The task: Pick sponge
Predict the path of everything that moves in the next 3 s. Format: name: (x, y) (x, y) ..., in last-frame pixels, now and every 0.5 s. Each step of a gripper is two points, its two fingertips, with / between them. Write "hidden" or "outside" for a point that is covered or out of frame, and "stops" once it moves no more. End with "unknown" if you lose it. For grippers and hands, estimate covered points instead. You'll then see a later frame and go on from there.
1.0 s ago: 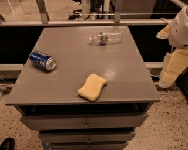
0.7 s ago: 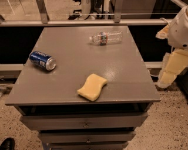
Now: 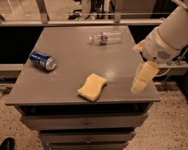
yellow sponge: (93, 87) (93, 87) (93, 87) (92, 86) (91, 84) (93, 80) (99, 70)
robot gripper: (134, 92)/(133, 49) (116, 95)/(118, 56) (104, 97)/(107, 61) (97, 94)/(101, 67) (95, 90)/(96, 74) (96, 80)/(98, 69) (102, 62)/(101, 57)

